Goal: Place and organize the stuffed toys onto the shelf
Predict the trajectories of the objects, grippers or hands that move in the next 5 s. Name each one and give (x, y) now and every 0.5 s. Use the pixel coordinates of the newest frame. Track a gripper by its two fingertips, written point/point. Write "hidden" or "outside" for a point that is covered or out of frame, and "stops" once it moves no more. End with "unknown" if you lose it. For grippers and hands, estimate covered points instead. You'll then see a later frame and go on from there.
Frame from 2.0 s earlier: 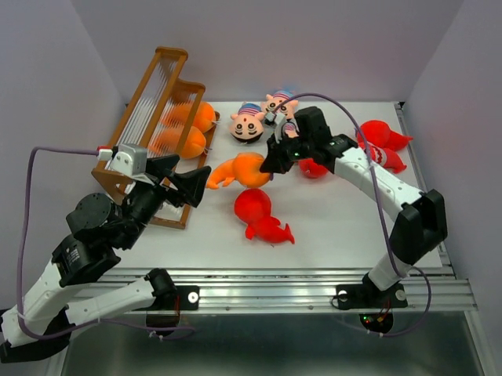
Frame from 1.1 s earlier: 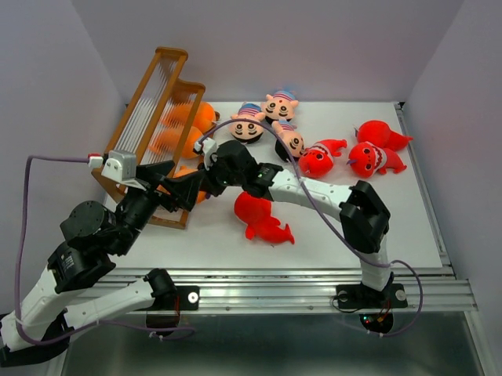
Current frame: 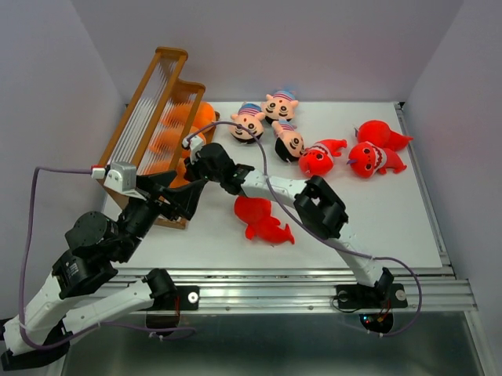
red plush shark: (261, 217) (261, 217) (261, 217) (261, 217) (261, 217) (265, 216) (271, 216) (281, 217) (295, 216) (296, 209) (296, 199)
robot's left gripper: (179, 170)/(205, 180) (181, 172)/(208, 181) (180, 174)/(206, 183) (192, 183)/(216, 195) (235, 200)/(258, 209) (240, 202)/(261, 204) (260, 197)/(266, 197) (266, 201)/(266, 201) (277, 198)/(277, 198) (277, 197)/(277, 197) (264, 195)/(277, 192)
robot's right gripper: (186, 176)/(187, 175) (183, 181)/(195, 169) (186, 175)/(201, 155) (278, 168)/(282, 142) (322, 189)/(333, 168) (329, 202)/(343, 184) (326, 203)/(338, 185) (320, 200)/(329, 187) (285, 187)/(299, 177) (283, 193)/(284, 192) (286, 178)/(287, 178)

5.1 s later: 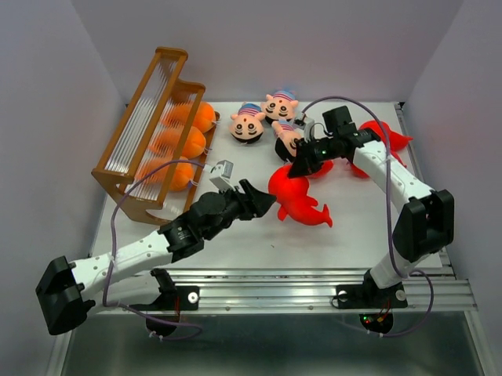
red plush shark: (296, 197) (296, 201) (294, 203) (295, 205) (294, 203) (293, 202) (284, 204) (268, 195) (249, 161) (229, 117) (214, 107)
robot's left gripper: (261, 197)/(275, 196) (292, 214)/(309, 228) (304, 211)/(310, 234) (316, 216)/(315, 239) (316, 214)/(314, 232) (311, 221)/(311, 223) (304, 225)/(304, 225) (292, 212)/(292, 212) (275, 150)/(275, 150) (257, 114)/(257, 114) (242, 103)/(242, 103)
robot's right gripper: (288, 176)/(288, 175) (287, 180)/(287, 180) (286, 183)/(287, 183) (287, 186)/(287, 186) (286, 186)/(287, 186) (286, 185)/(286, 185) (285, 187)/(292, 181) (303, 172)/(314, 165) (313, 196)/(324, 187) (314, 207)/(321, 198) (315, 210)/(321, 200)

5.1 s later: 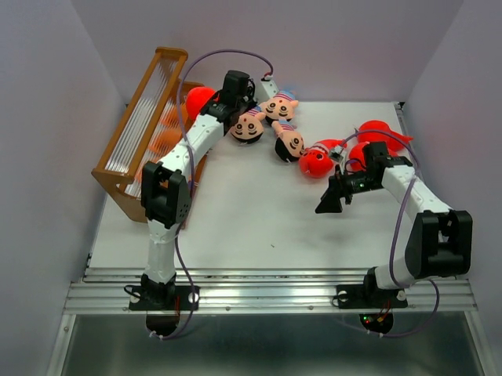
red plush shark: (212, 105) (199, 93) (182, 91) (179, 94) (178, 92) stops
robot's left gripper: (238, 100)/(238, 100) (224, 85)/(224, 85) (203, 83)/(203, 83) (203, 91)/(203, 91) (198, 84)/(204, 93) (201, 75)/(214, 92) (216, 74)/(231, 92) (223, 82)/(250, 100) (193, 164)/(219, 176) (206, 187)/(227, 197) (210, 192)/(231, 202)
robot's right gripper: (315, 210)/(321, 199) (315, 211)/(321, 200) (316, 212)/(321, 201) (316, 213)/(321, 201) (316, 213)/(321, 201) (316, 213)/(321, 201) (316, 213)/(321, 201) (320, 210)/(327, 197) (334, 178)/(352, 165) (327, 166)/(346, 164) (317, 162)/(334, 165)

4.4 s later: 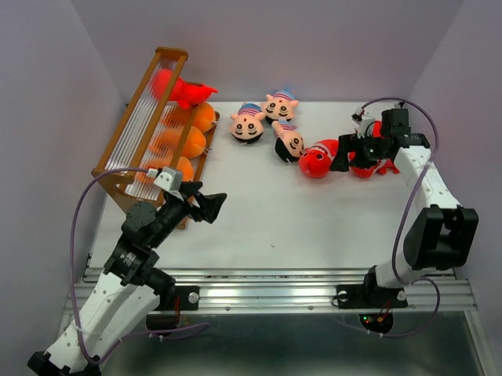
red plush shark: (320, 158) (320, 158) (320, 159) (315, 180) (311, 198) (313, 200) (316, 197) (305, 194) (293, 204) (296, 225) (295, 233)
robot's left gripper: (203, 182)/(226, 193) (208, 191)/(229, 201) (213, 193)/(233, 203) (232, 199)/(248, 209) (273, 218)/(288, 225) (302, 219)/(318, 227) (310, 214)/(312, 215) (300, 207)/(300, 207) (277, 224)/(277, 224) (282, 233)/(282, 233) (286, 232)/(286, 232)
robot's right gripper: (330, 168)/(349, 164) (319, 162)/(336, 164) (322, 167)/(323, 167) (326, 188)/(326, 188) (320, 216)/(320, 216) (322, 214)/(322, 214) (322, 214)/(322, 213) (320, 220)/(326, 197) (324, 223)/(323, 191) (315, 228)/(307, 197) (305, 218)/(305, 218)

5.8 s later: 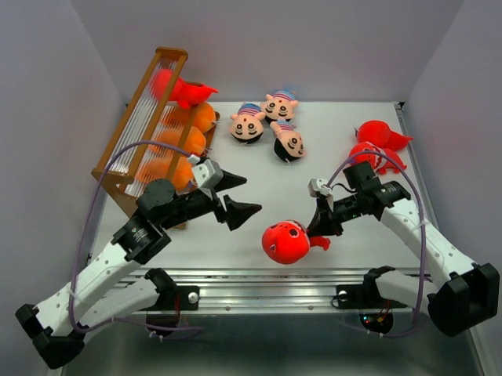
red plush shark: (291, 242) (287, 234) (287, 233) (289, 231) (289, 232) (280, 233) (291, 234) (292, 231) (293, 201) (289, 196) (287, 199)
robot's left gripper: (248, 180)/(262, 205) (243, 189)/(255, 219) (268, 214)/(269, 247) (278, 219)/(280, 239) (277, 225)/(277, 225) (267, 224)/(267, 224) (279, 222)/(279, 222) (278, 216)/(280, 218) (252, 190)/(266, 219) (297, 211)/(296, 242) (312, 208)/(309, 234)
robot's right gripper: (304, 235)/(304, 235) (300, 230)/(300, 230) (300, 232)/(300, 232) (301, 228)/(301, 228) (304, 230)/(302, 220) (307, 225)/(305, 198) (297, 232)/(291, 209) (286, 222)/(286, 222) (287, 191)/(287, 191) (284, 185)/(284, 184) (283, 187)/(283, 187)

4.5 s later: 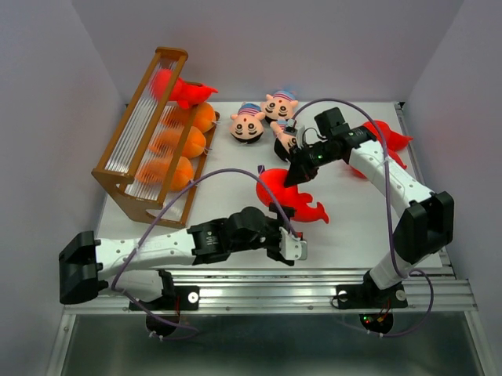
red plush shark: (289, 196) (287, 199) (288, 201) (289, 201) (290, 201) (280, 207) (252, 171) (215, 132) (197, 127) stops
robot's left gripper: (297, 211)/(296, 242) (312, 208)/(309, 234) (310, 213)/(306, 235) (312, 211)/(309, 230) (311, 218)/(311, 218) (300, 223)/(300, 223) (279, 182)/(279, 182) (247, 137)/(247, 137) (231, 129)/(231, 129) (224, 122)/(224, 122) (232, 127)/(232, 127)
robot's right gripper: (284, 185)/(284, 184) (283, 187)/(283, 187) (284, 189)/(284, 189) (286, 190)/(286, 190) (287, 192)/(287, 192) (286, 195)/(296, 181) (314, 180)/(328, 167) (317, 204)/(326, 193) stops

